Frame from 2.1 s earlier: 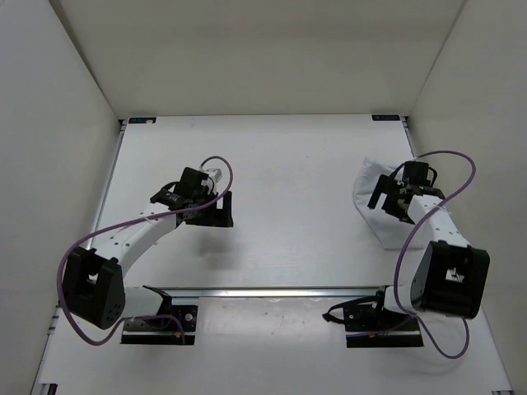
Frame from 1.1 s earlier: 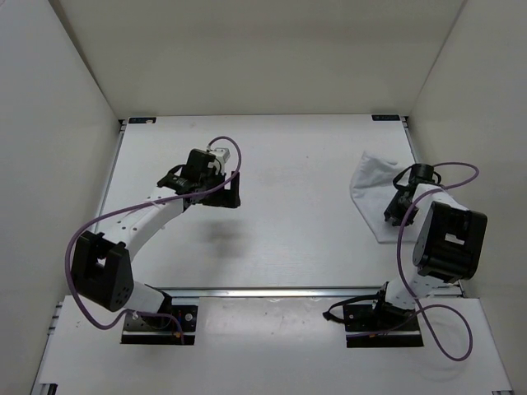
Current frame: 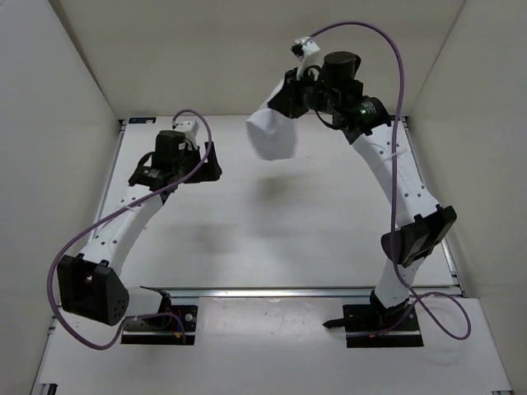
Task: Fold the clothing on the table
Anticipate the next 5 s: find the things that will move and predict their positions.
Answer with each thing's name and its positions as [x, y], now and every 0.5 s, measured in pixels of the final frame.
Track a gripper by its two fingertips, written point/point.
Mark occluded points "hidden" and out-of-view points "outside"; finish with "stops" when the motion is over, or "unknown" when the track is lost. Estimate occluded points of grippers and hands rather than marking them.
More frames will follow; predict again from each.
white cloth garment: [273, 128] [260, 161] [263, 180] [263, 180] [263, 180] [262, 182] [261, 183] [260, 186] [264, 174] [277, 136] [274, 183]
robot's left gripper: [194, 172]/[221, 170] [189, 159]/[219, 159] [196, 188]/[223, 188] [224, 162]/[247, 165] [239, 155]/[259, 155] [258, 154]/[258, 154] [253, 153]/[253, 153] [249, 165]/[249, 165] [246, 170]/[246, 170] [248, 86]/[248, 86] [237, 223]/[237, 223]
robot's right gripper: [273, 103]/[273, 103] [289, 175]/[308, 173] [313, 174]/[334, 175] [310, 169]/[326, 170] [307, 167]/[316, 168] [319, 175]/[319, 175] [324, 167]/[334, 169] [307, 178]/[318, 181] [312, 175]/[312, 175] [346, 81]/[346, 81] [323, 223]/[323, 223]

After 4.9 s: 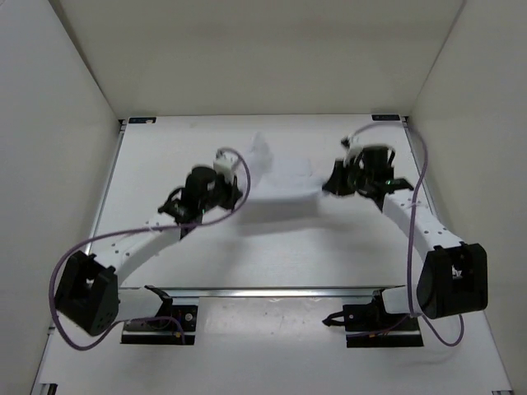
white cloth garment: [277, 174] [265, 217] [256, 208] [246, 211] [242, 212] [242, 212] [242, 212] [247, 207] [253, 201] [257, 197] [258, 199]
robot's left gripper: [242, 192]/[242, 192] [226, 203]/[226, 203] [212, 207]/[212, 207] [194, 215]/[204, 212] [185, 205]/[209, 198] [205, 226]/[205, 226] [203, 229]/[203, 229] [208, 223]/[208, 223] [229, 214]/[229, 214] [246, 210]/[246, 210] [246, 209]/[246, 209]
robot's right gripper: [324, 186]/[324, 186] [310, 197]/[310, 197] [285, 171]/[285, 171] [272, 169]/[277, 169] [279, 185]/[291, 182] [278, 199]/[290, 195] [278, 198]/[287, 195] [276, 197]/[277, 197] [282, 187]/[282, 187] [260, 177]/[260, 177] [249, 202]/[249, 202]

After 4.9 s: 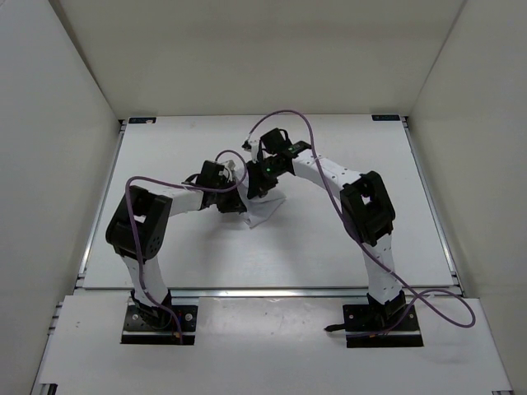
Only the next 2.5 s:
white cloth garment: [259, 198] [254, 201] [251, 201] stops
robot's left gripper: [246, 209]/[246, 209] [238, 208]/[239, 208] [224, 180]/[226, 180] [234, 203]/[234, 203] [206, 187]/[230, 182] [184, 237]/[211, 236]
robot's right gripper: [249, 198]/[249, 198] [240, 201]/[250, 199] [258, 195]/[258, 195] [253, 221]/[253, 221] [284, 171]/[296, 170] [298, 207]/[319, 205]

